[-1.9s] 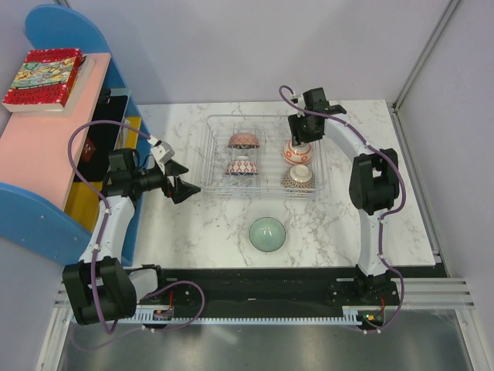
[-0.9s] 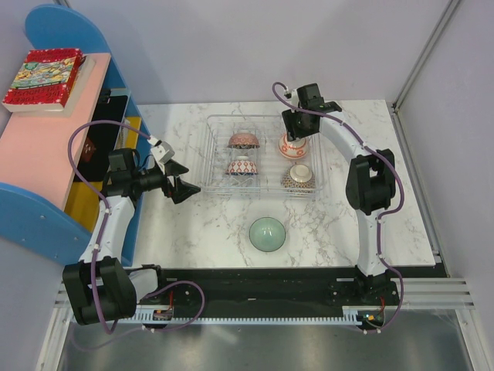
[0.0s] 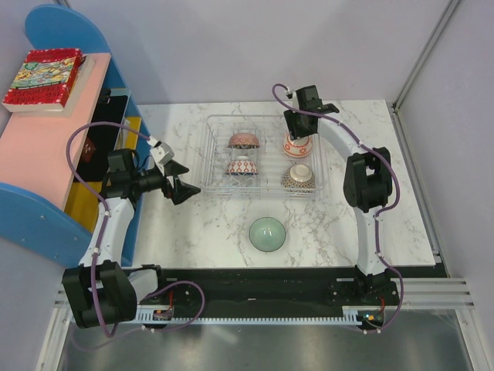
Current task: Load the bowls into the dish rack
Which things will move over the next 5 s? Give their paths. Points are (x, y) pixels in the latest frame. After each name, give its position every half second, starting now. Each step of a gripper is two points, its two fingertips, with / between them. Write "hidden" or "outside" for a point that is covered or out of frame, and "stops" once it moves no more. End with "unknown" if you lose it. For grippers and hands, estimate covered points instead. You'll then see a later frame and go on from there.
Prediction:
pale green bowl: (267, 234) (267, 234) (267, 234) (267, 234) (264, 235) (256, 228) (248, 203) (240, 173) (241, 165) (240, 162) (241, 161)
robot's left gripper: (189, 170)/(200, 189) (208, 183)/(213, 207) (241, 210)/(244, 233) (253, 209)/(258, 230) (257, 218)/(260, 234) (260, 227)/(260, 227) (246, 178)/(246, 178) (241, 161)/(241, 161) (241, 152)/(241, 152) (240, 149)/(240, 149) (240, 147)/(240, 147)
robot's right gripper: (293, 137)/(306, 133) (291, 139)/(313, 132) (295, 149)/(316, 135) (298, 166)/(318, 151) (303, 165)/(323, 150) (307, 159)/(328, 143) (285, 151)/(300, 139) (265, 139)/(271, 140) (255, 155)/(260, 156) (252, 163)/(257, 163) (250, 162)/(254, 163)

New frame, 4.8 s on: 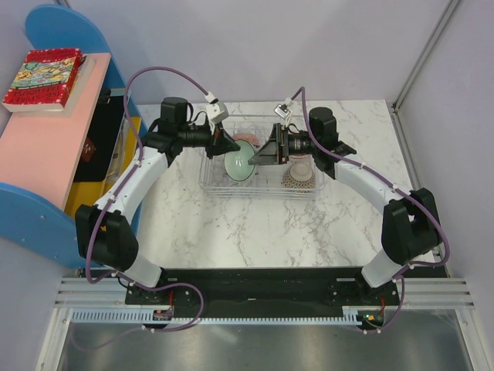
pale green bowl: (241, 161) (241, 161) (247, 162) hidden hidden hidden hidden hidden hidden hidden (272, 162)
robot's left gripper: (240, 147)/(240, 147) (240, 147)/(240, 147) (217, 135)/(226, 153) (191, 156)/(201, 169) (193, 166)/(201, 179) (194, 167)/(201, 180) (194, 168)/(201, 181) (194, 168)/(201, 182) (194, 168)/(201, 181) (193, 167)/(201, 181) (167, 158)/(182, 171)
robot's right gripper: (249, 162)/(254, 163) (250, 162)/(254, 163) (253, 165)/(260, 165) (275, 142)/(292, 134) (279, 154)/(295, 142) (272, 165)/(287, 152) (271, 168)/(283, 152) (270, 172)/(281, 152) (270, 175)/(281, 152) (273, 169)/(286, 145) (324, 142)/(350, 120)

